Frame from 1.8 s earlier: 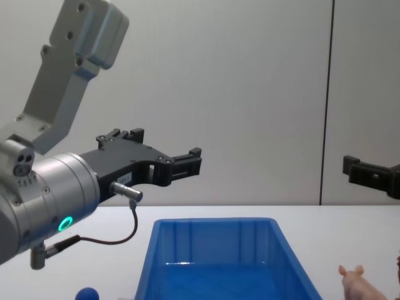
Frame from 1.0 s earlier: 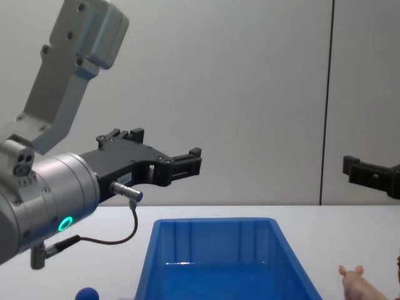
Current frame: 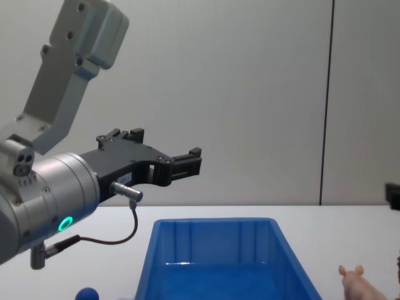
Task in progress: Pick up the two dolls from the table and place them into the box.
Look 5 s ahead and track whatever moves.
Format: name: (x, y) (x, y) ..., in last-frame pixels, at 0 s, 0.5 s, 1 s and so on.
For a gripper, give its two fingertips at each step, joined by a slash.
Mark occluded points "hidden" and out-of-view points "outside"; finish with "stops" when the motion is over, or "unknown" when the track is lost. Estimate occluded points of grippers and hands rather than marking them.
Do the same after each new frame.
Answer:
brown toy lion: (399, 279) (399, 279) (399, 279) (399, 279) (399, 278) (397, 267) (375, 219) (317, 198) (262, 256) (234, 287) (234, 288)
right gripper: (389, 192)/(399, 179) outside outside outside outside outside (374, 239)/(389, 234) (318, 208)/(337, 204) (273, 215)/(303, 211) (249, 217)/(296, 211) (285, 206)/(342, 197)

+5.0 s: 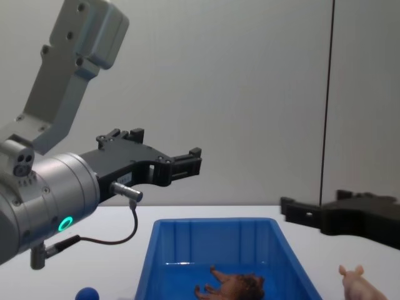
brown toy lion: (234, 288) (234, 288) (234, 288) (234, 288) (234, 288) (234, 288) (234, 288) (224, 289) (220, 288) (216, 288) (216, 288)
pink toy pig: (363, 292) (363, 292) (363, 292) (363, 292) (362, 288) (352, 260) (319, 208) (261, 259) (260, 268) (259, 276) (259, 276)
left gripper: (139, 135)/(196, 156) (139, 135)/(196, 156) (139, 135)/(196, 156) (139, 135)/(196, 156) (139, 135)/(196, 156) (139, 135)/(196, 156) (139, 135)/(196, 156) (139, 135)/(196, 156) (139, 135)/(196, 156) (139, 135)/(196, 156) (134, 142)/(191, 163)
right gripper: (285, 206)/(342, 197) (322, 234)/(378, 226) (347, 267)/(399, 259) (351, 291)/(394, 287) (354, 298)/(387, 296) (345, 273)/(375, 268) (312, 222)/(339, 217) (253, 206)/(287, 202) (268, 209)/(315, 204) (289, 211)/(347, 206) (321, 211)/(383, 206)

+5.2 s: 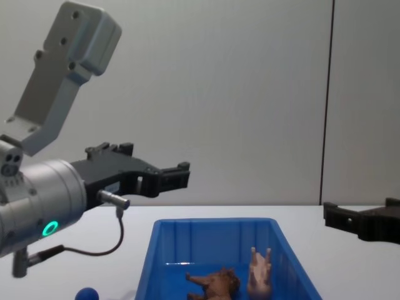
blue rounded toy: (88, 299) (88, 299) (88, 299) hidden (88, 299) (90, 299) (102, 279) (120, 235) (165, 193) (219, 180) (270, 299)
left gripper: (127, 150)/(185, 171) (91, 189)/(149, 208) (63, 227)/(121, 246) (58, 259)/(115, 278) (65, 285)/(111, 299) (78, 290)/(105, 298) (93, 266)/(111, 272) (110, 219)/(125, 224) (154, 176)/(167, 179) (199, 151)/(223, 156) (207, 142)/(254, 152)
right gripper: (328, 211)/(391, 206) (334, 211)/(397, 206) stops

